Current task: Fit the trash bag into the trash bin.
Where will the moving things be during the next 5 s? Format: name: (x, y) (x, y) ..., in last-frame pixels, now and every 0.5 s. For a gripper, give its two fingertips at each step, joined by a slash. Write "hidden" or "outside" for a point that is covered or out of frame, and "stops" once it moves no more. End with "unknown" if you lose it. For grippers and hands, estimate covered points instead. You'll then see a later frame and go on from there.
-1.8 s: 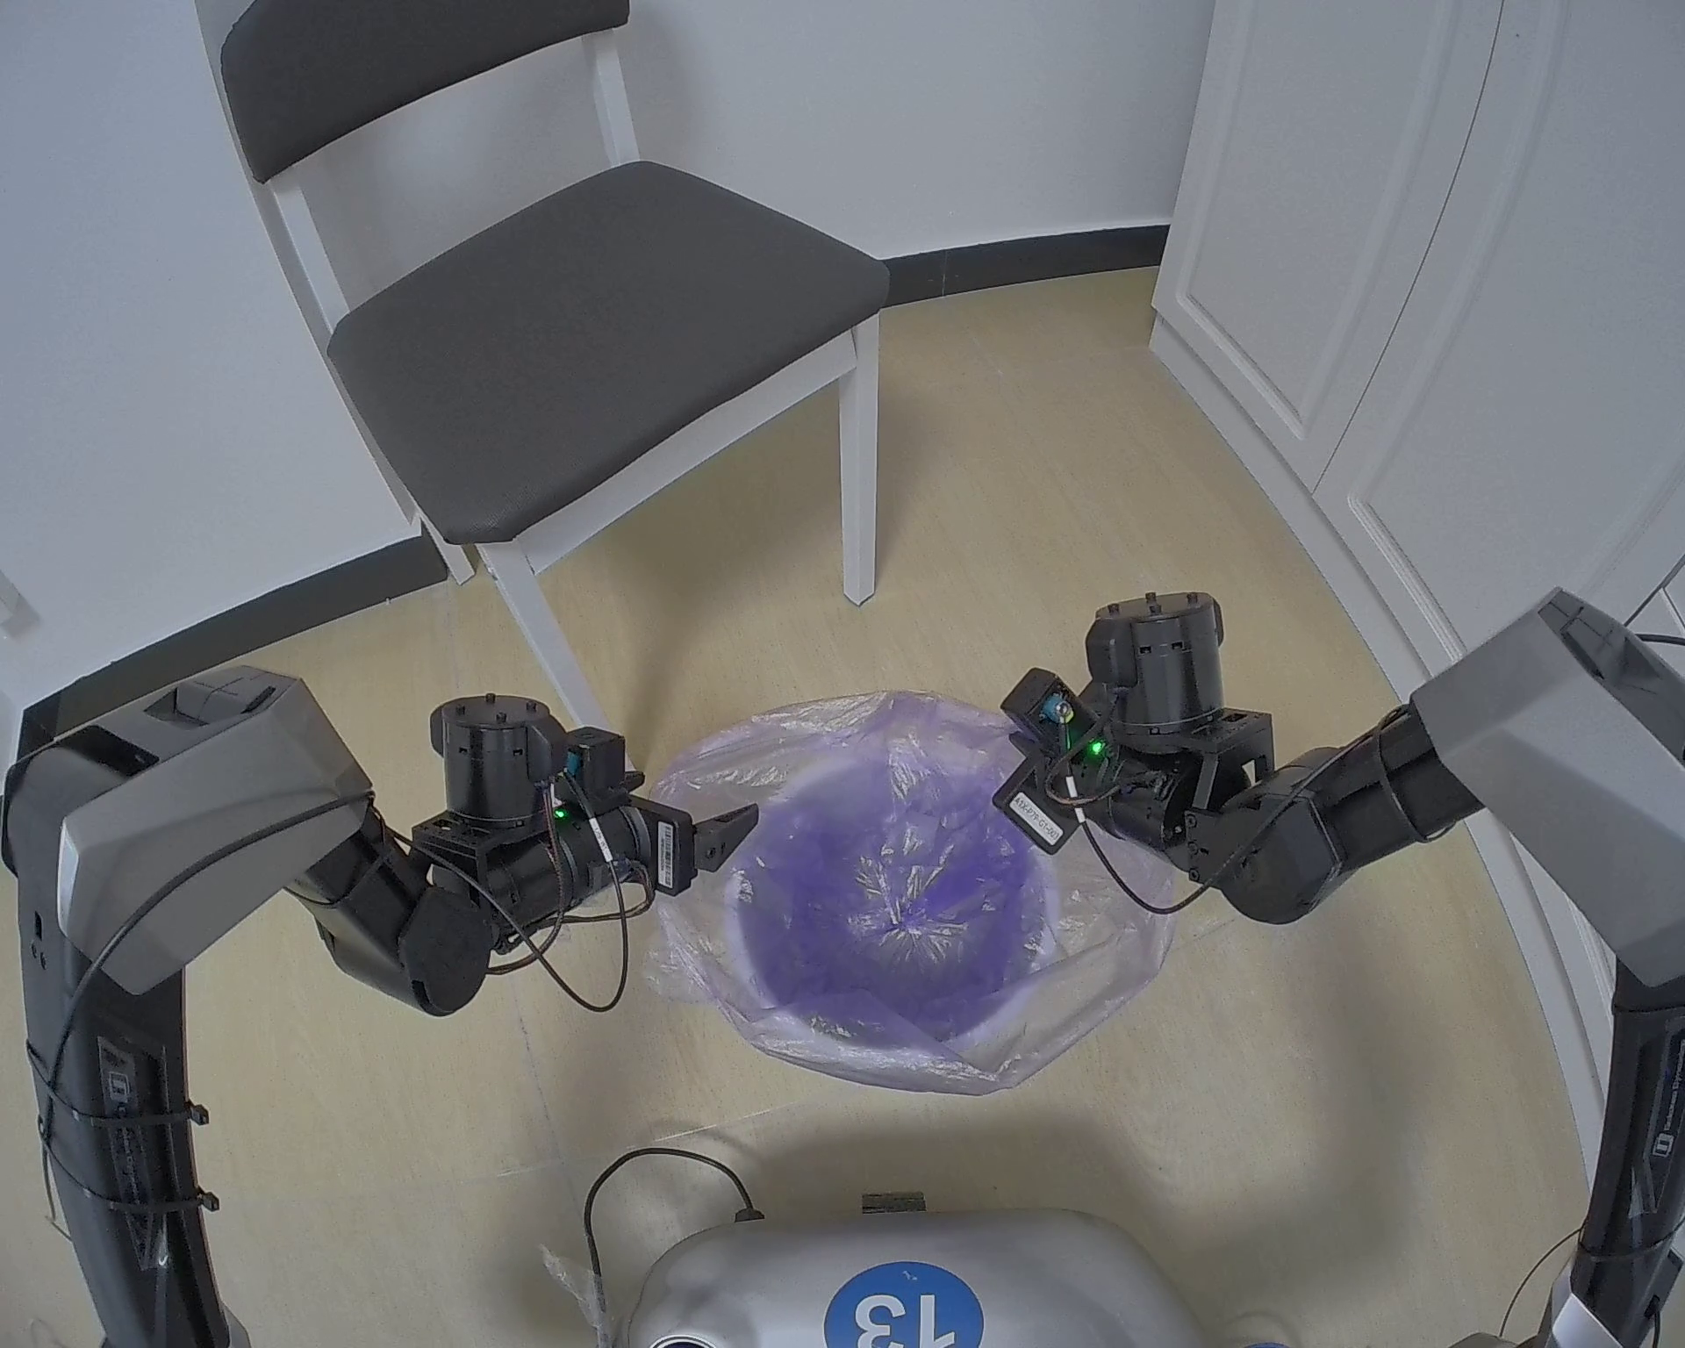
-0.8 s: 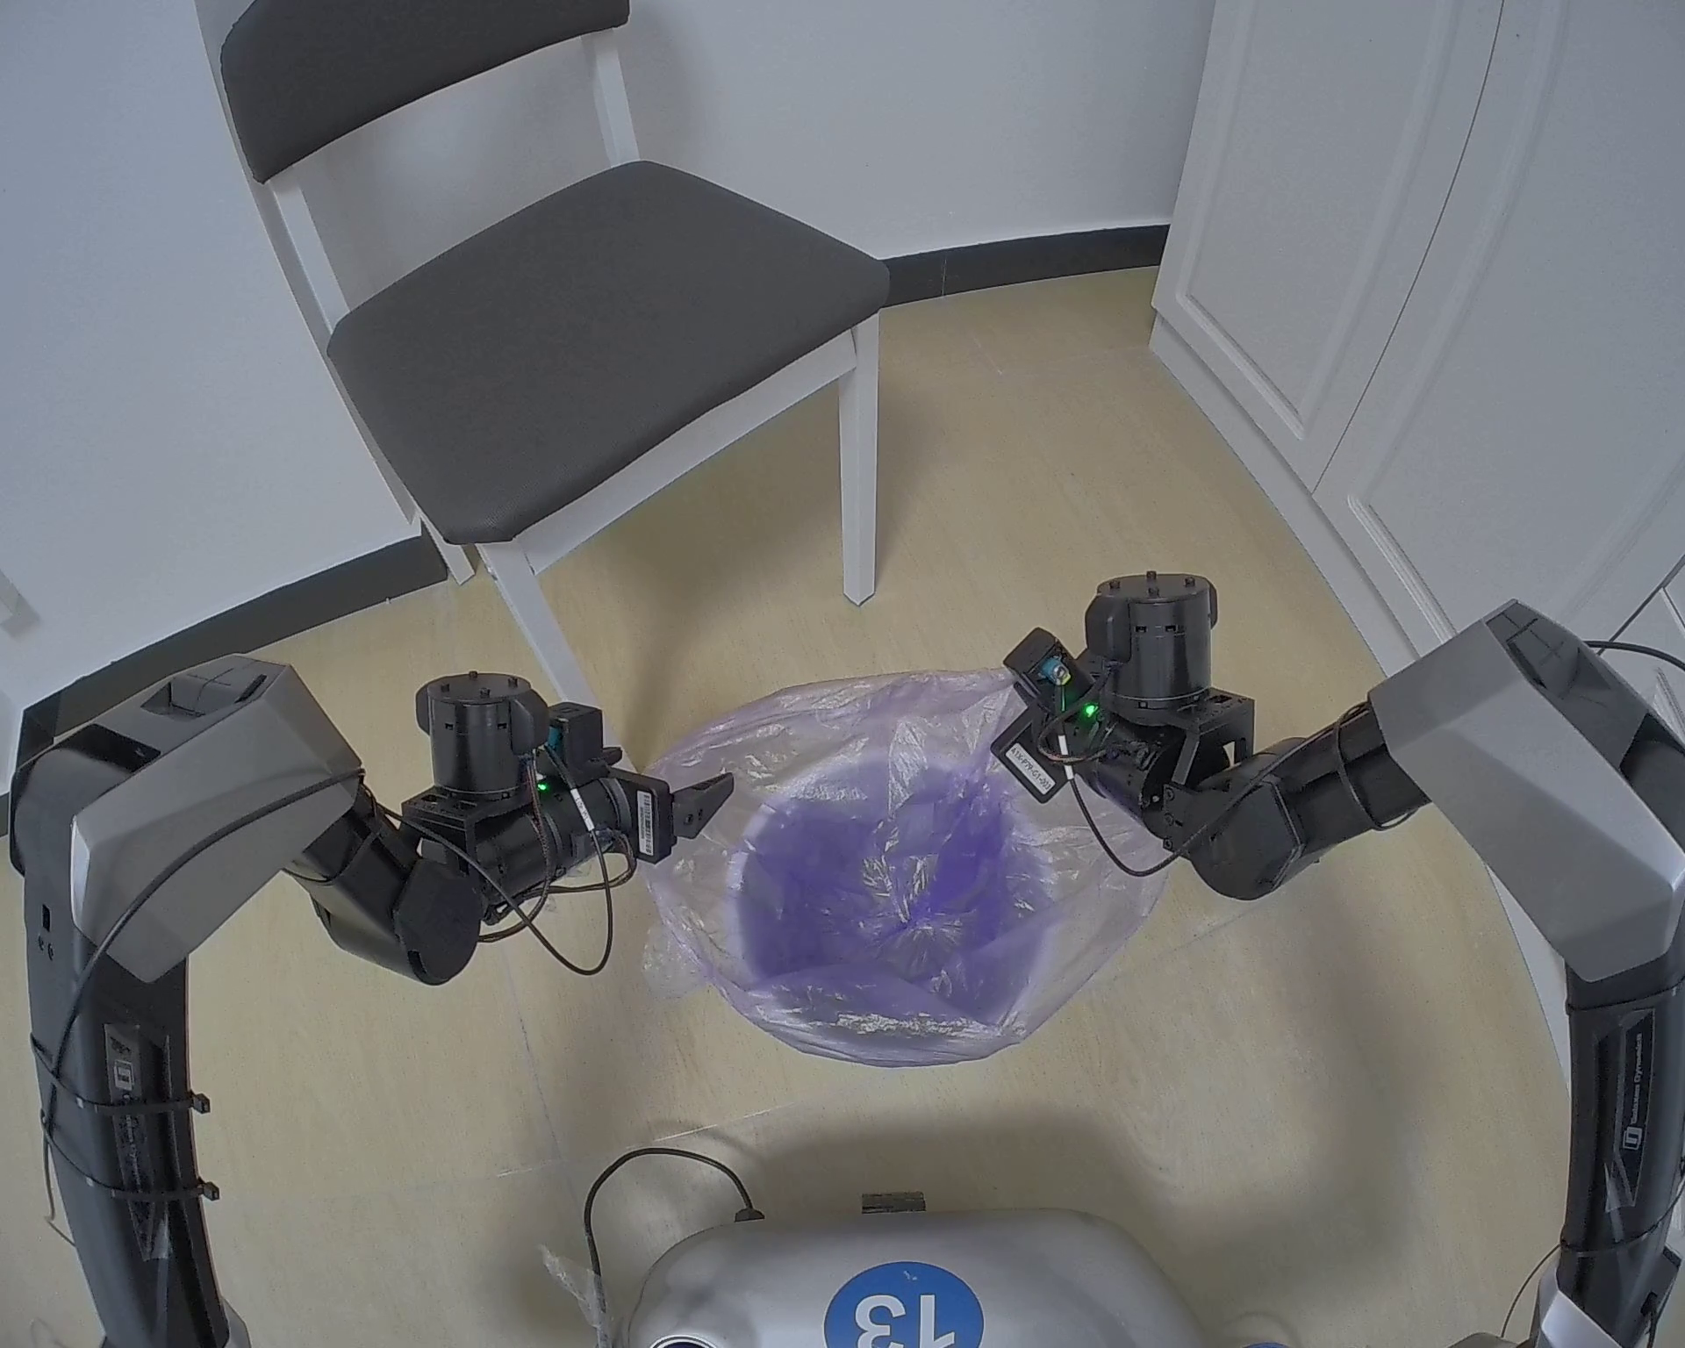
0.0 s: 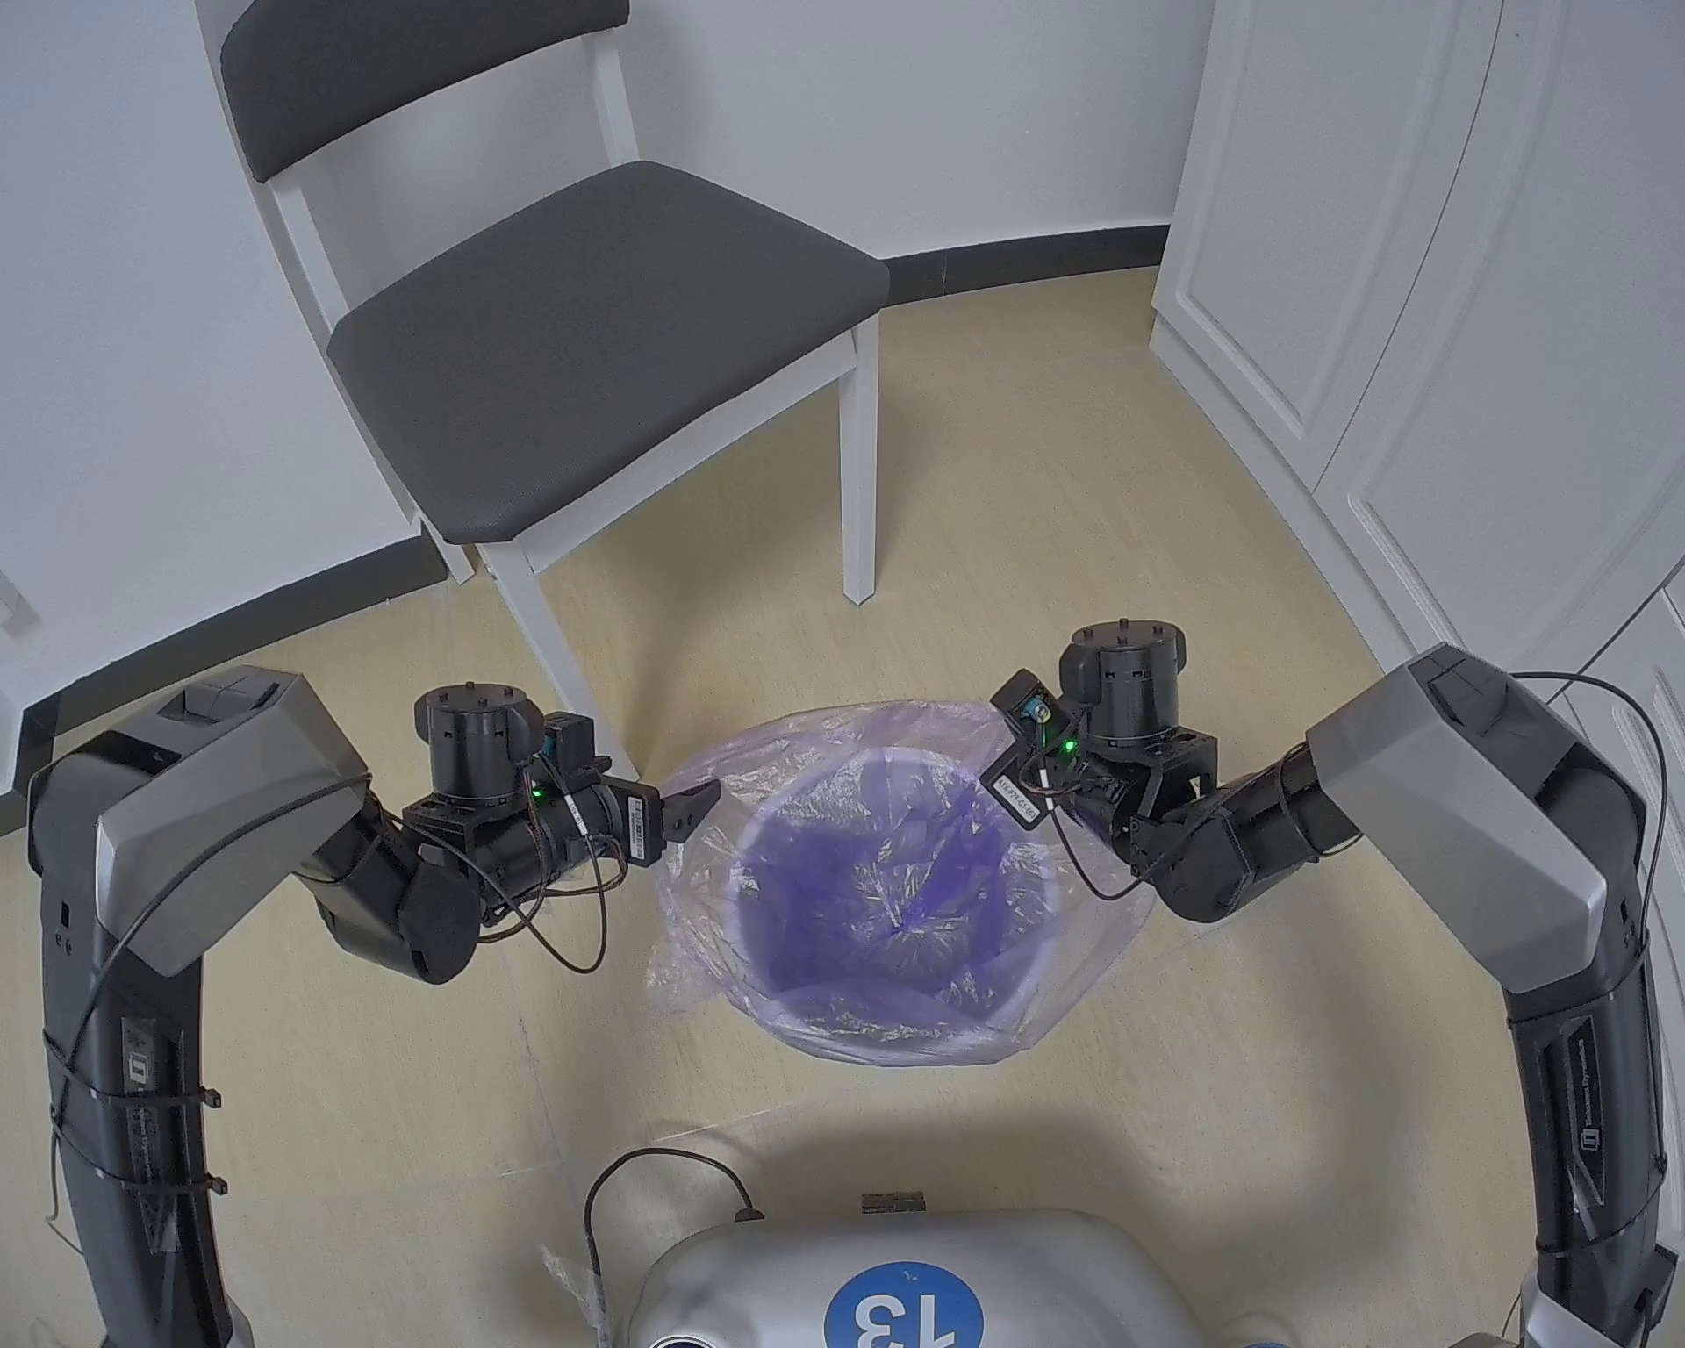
translucent purple trash bag: (895, 882) (895, 890) (895, 886) (894, 896) (891, 907) (890, 911) (890, 909) (891, 916) (891, 929) stops
robot's left gripper: (614, 768)/(718, 795) (598, 786)/(702, 814) (574, 771)/(678, 797) (577, 793)/(678, 819) (569, 790)/(671, 814) (556, 786)/(663, 813) (567, 801)/(676, 830) (591, 822)/(694, 850) (595, 853)/(696, 880) (583, 869)/(690, 903) (608, 925)/(717, 969)
robot's right gripper: (1009, 718)/(1017, 711) (1004, 764)/(1099, 669) (1058, 758)/(1154, 666) (1061, 752)/(1156, 671) (1059, 784)/(1154, 705) (1060, 794)/(1163, 716) (1082, 823)/(1183, 742) (1083, 836)/(1183, 762) (1077, 863)/(1176, 796) (1075, 893)/(1178, 812) (1060, 971)/(1158, 882)

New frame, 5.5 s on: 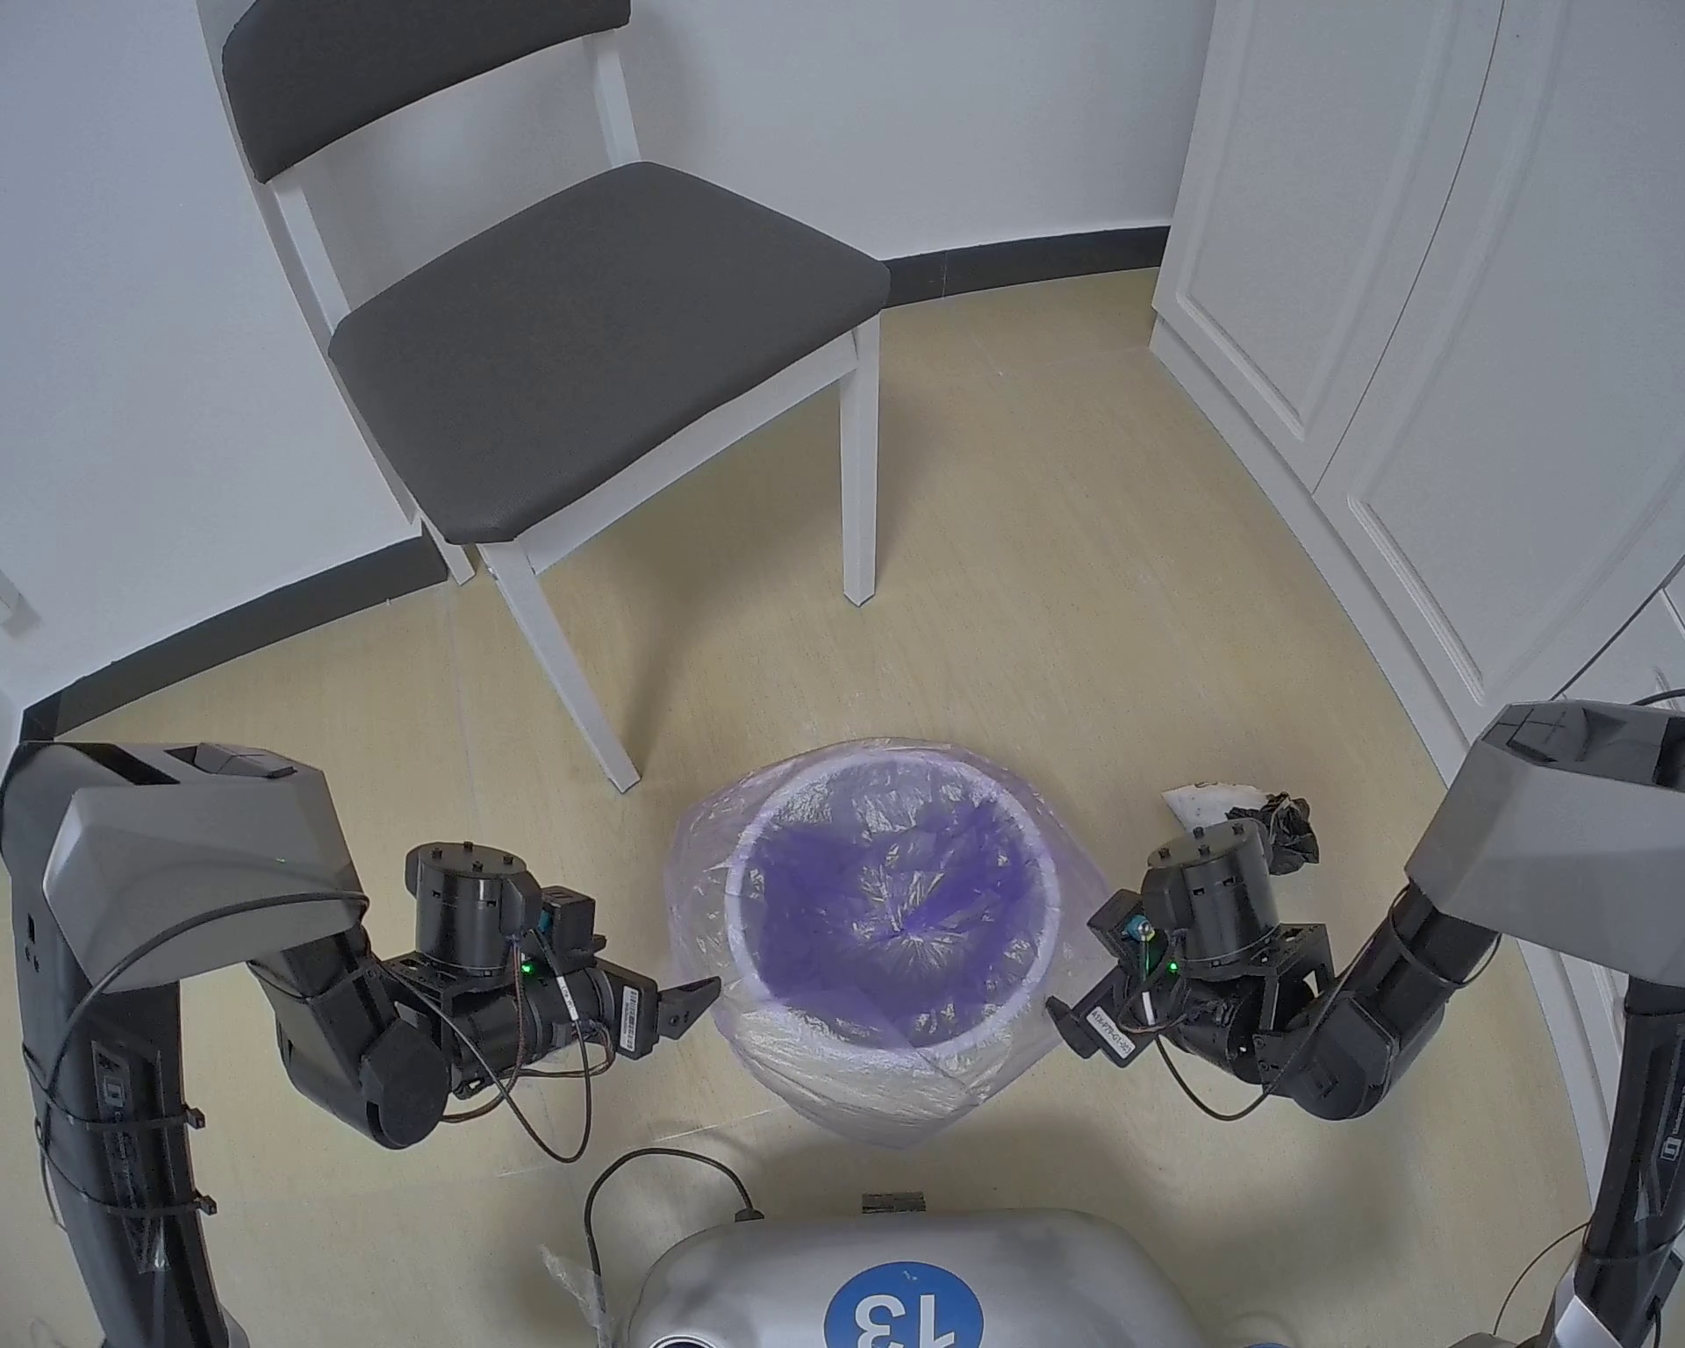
robot's left gripper: (610, 947)/(718, 992) (620, 947)/(725, 988) (628, 933)/(729, 970) (584, 944)/(693, 985) (510, 881)/(629, 919) (510, 814)/(632, 843) (547, 814)/(662, 839) (600, 831)/(707, 854) (610, 867)/(711, 887) (595, 860)/(699, 874) (573, 861)/(682, 877)
robot's right gripper: (1060, 1001)/(1157, 909) (1046, 984)/(1141, 899) (1049, 944)/(1143, 869) (1079, 961)/(1182, 885) (1181, 890)/(1300, 832) (1216, 829)/(1337, 784) (1133, 873)/(1247, 826) (1072, 904)/(1178, 859) (1056, 917)/(1158, 874) (1128, 891)/(1233, 850) (1219, 837)/(1318, 809)

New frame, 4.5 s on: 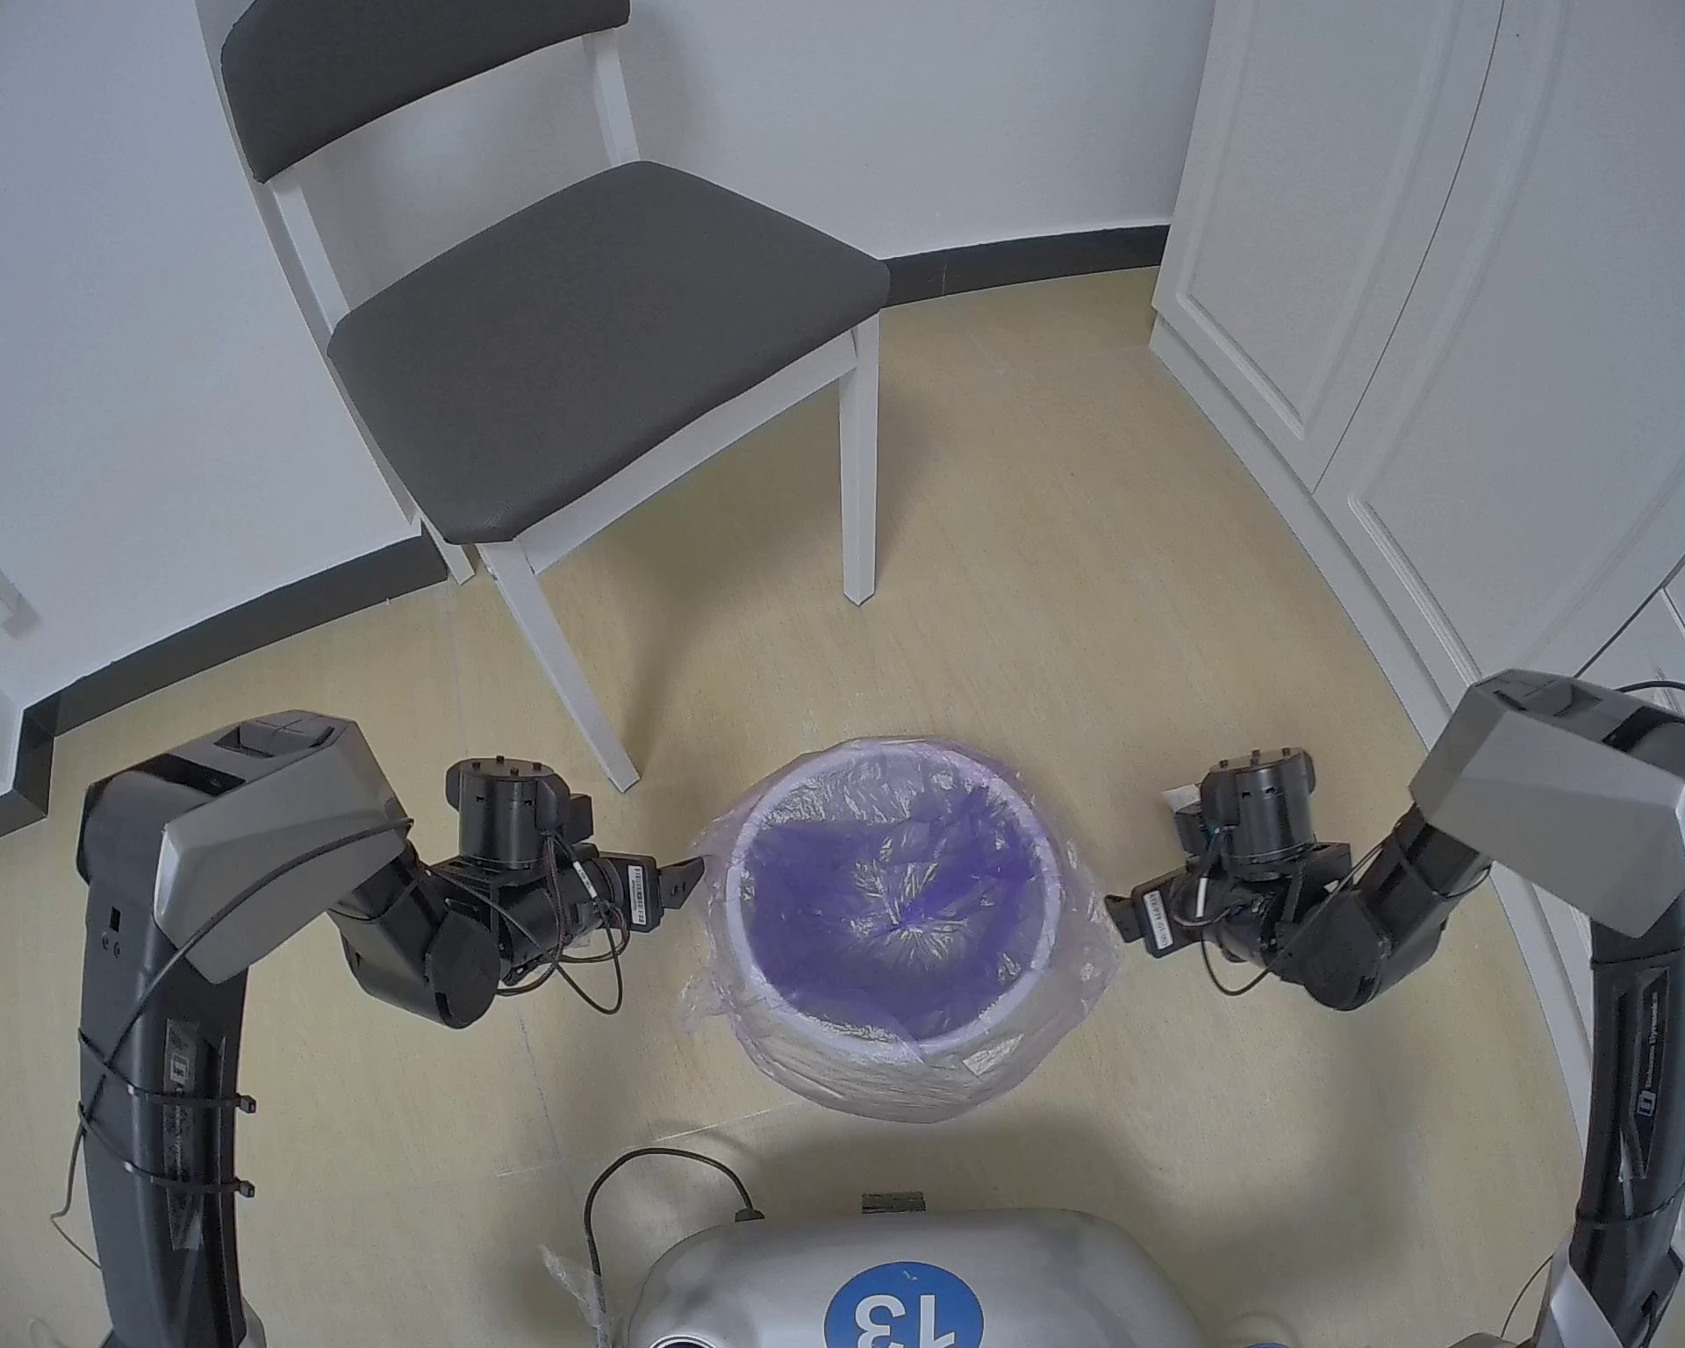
crumpled black plastic: hidden (1261, 837) (1260, 840) (1242, 838) (1159, 815) (1076, 793) (1021, 799) (1005, 848) (990, 898) (983, 921) (977, 945)
white wrapper: (1219, 814) (1219, 814) (1219, 814) (1198, 809) (1095, 785) (991, 762) (924, 770) (911, 824) (898, 879) (899, 902) (900, 924)
robot's left gripper: (595, 860)/(699, 874) (573, 861)/(682, 877) (543, 859)/(656, 876) (533, 834)/(647, 851) (540, 813)/(658, 834) (505, 763)/(630, 801) (442, 699)/(569, 732) (429, 680)/(557, 712) (420, 665)/(550, 698) stops
robot's right gripper: (1128, 891)/(1233, 850) (1219, 837)/(1318, 809) (1228, 844)/(1317, 823) (1264, 858)/(1268, 857) (1227, 699)/(1232, 697) (1061, 746)/(1068, 741) (998, 882)/(1004, 877) (984, 946)/(989, 940) (988, 936)/(994, 930) (1002, 931)/(1007, 925) (971, 969)/(976, 963)

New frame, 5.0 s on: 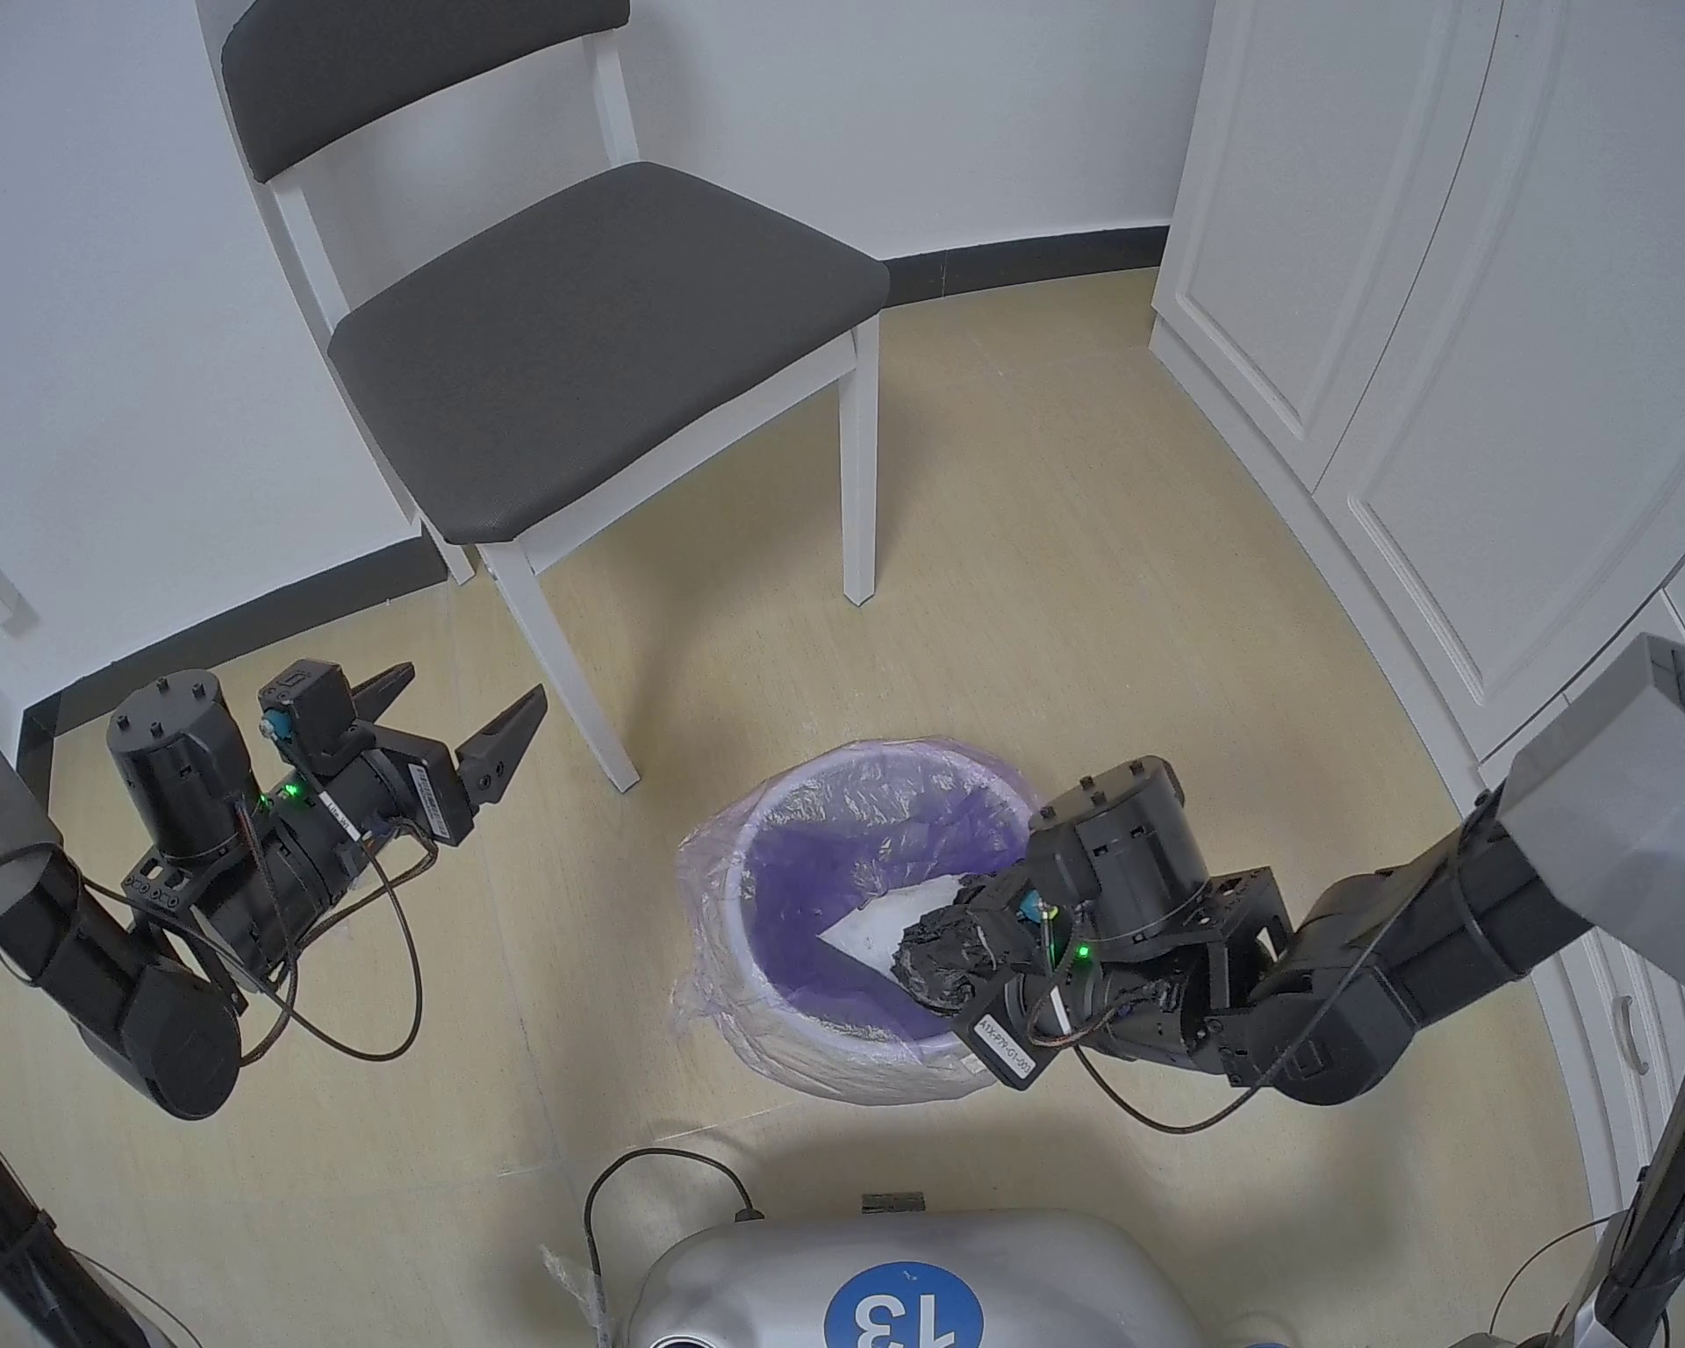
crumpled black plastic: (977, 945) (969, 940) (961, 935) (953, 929) (946, 926) (938, 927) (931, 941) (923, 955) stops
robot's left gripper: (414, 677)/(540, 705) (401, 674)/(523, 702) (393, 676)/(513, 702) (393, 677)/(513, 704) (394, 680)/(514, 707) (397, 685)/(516, 712) (411, 698)/(530, 727) (430, 709)/(551, 743) (447, 726)/(570, 766) (493, 771)/(617, 818) (563, 881)/(678, 932)
robot's right gripper: (971, 969)/(976, 963) (943, 936)/(948, 932) (925, 901)/(930, 897) (951, 946)/(956, 942) (938, 940)/(943, 935) (924, 956)/(955, 927) (911, 964)/(1018, 869) (1054, 884)/(1180, 797) (1152, 858)/(1273, 783) (1119, 889)/(1230, 815) (1089, 925)/(1193, 857)

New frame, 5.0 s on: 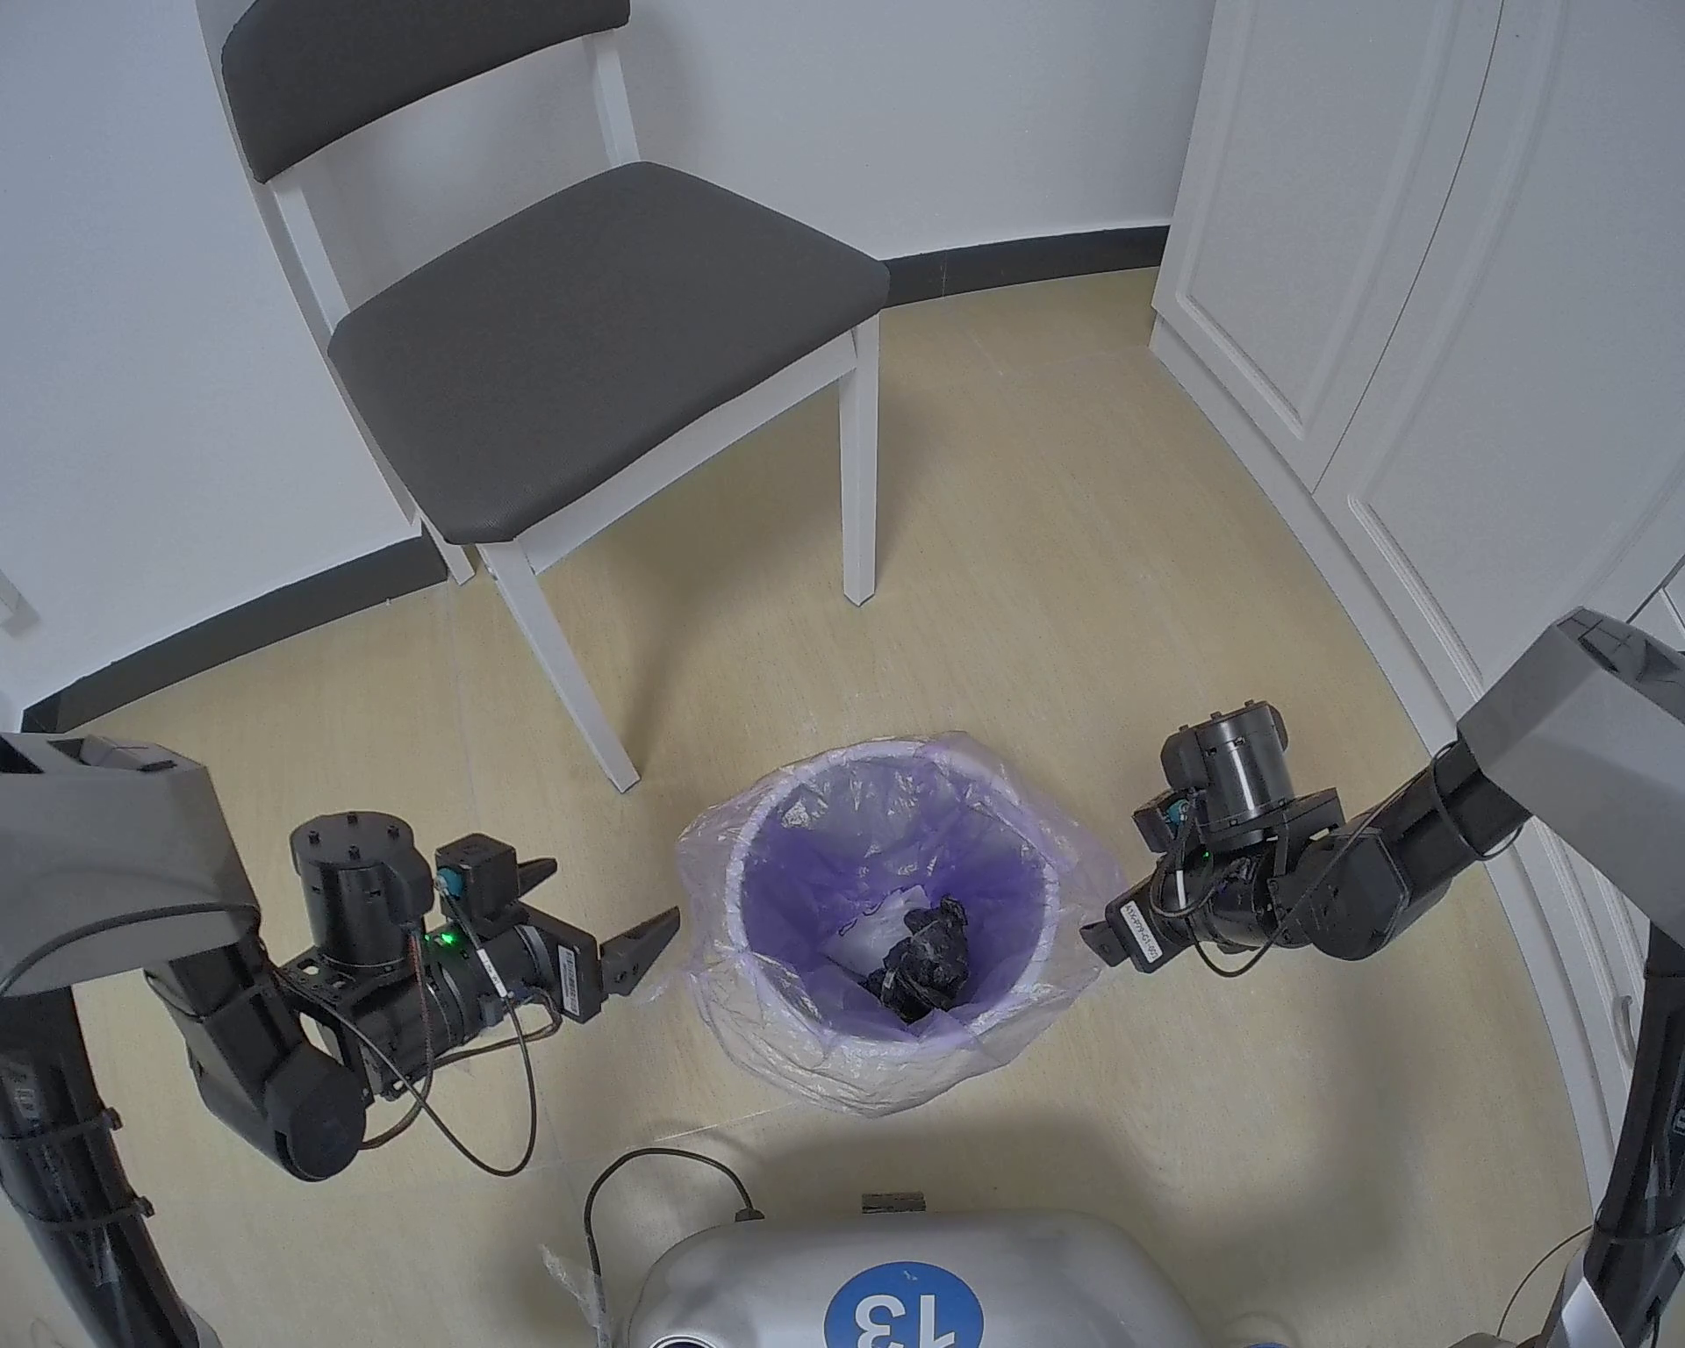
robot's left gripper: (563, 881)/(678, 932) (594, 901)/(697, 943) (630, 909)/(726, 945) (637, 907)/(732, 941) (624, 912)/(722, 947) (601, 914)/(703, 950) (602, 913)/(704, 950) (604, 906)/(707, 944) (600, 906)/(705, 945) (596, 885)/(704, 926) (595, 887)/(702, 927)
robot's right gripper: (1089, 925)/(1193, 857) (1085, 912)/(1186, 849) (1051, 905)/(1149, 848) (1029, 924)/(1122, 870) (1037, 895)/(1135, 859) (1100, 909)/(1196, 872) (1126, 855)/(1225, 819) (1126, 891)/(1224, 849) (1120, 968)/(1197, 880) (1076, 965)/(1137, 875) (1093, 923)/(1097, 917)

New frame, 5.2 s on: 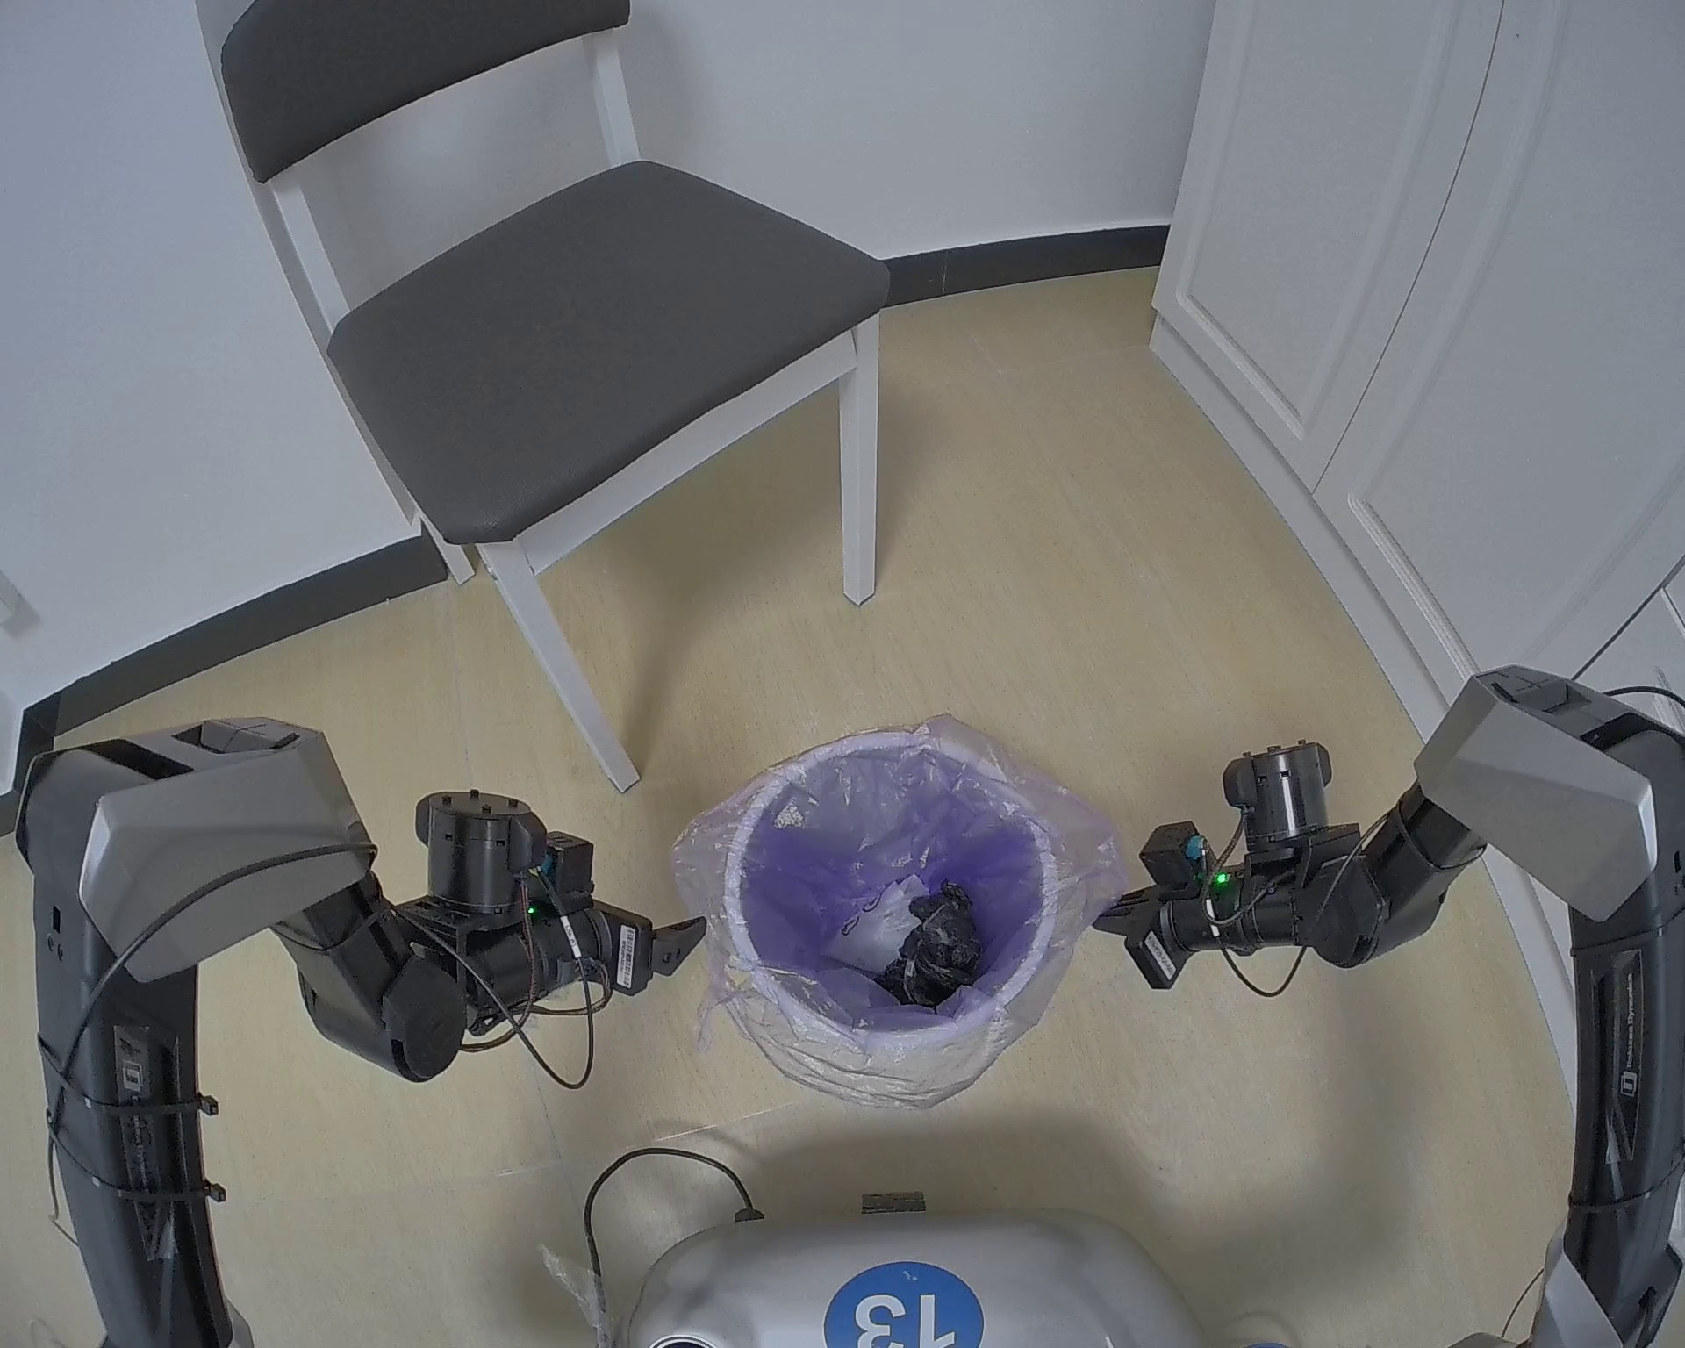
robot's left gripper: (597, 892)/(702, 931) (605, 891)/(710, 930) (600, 905)/(706, 946) (604, 898)/(713, 942) (603, 889)/(712, 932) (605, 889)/(714, 930) (595, 887)/(705, 927) (590, 893)/(700, 932) (558, 886)/(666, 921) (474, 842)/(586, 873) (349, 697)/(468, 707)
robot's right gripper: (1089, 916)/(1092, 912) (1066, 915)/(1068, 912) (1110, 978)/(1152, 887) (1111, 948)/(1148, 847) (1069, 937)/(1106, 842) (1062, 895)/(1063, 891) (1032, 892)/(1034, 887) (1030, 963)/(1059, 877) (1125, 942)/(1159, 848) (1246, 686)/(1329, 641) (1333, 540)/(1451, 547)

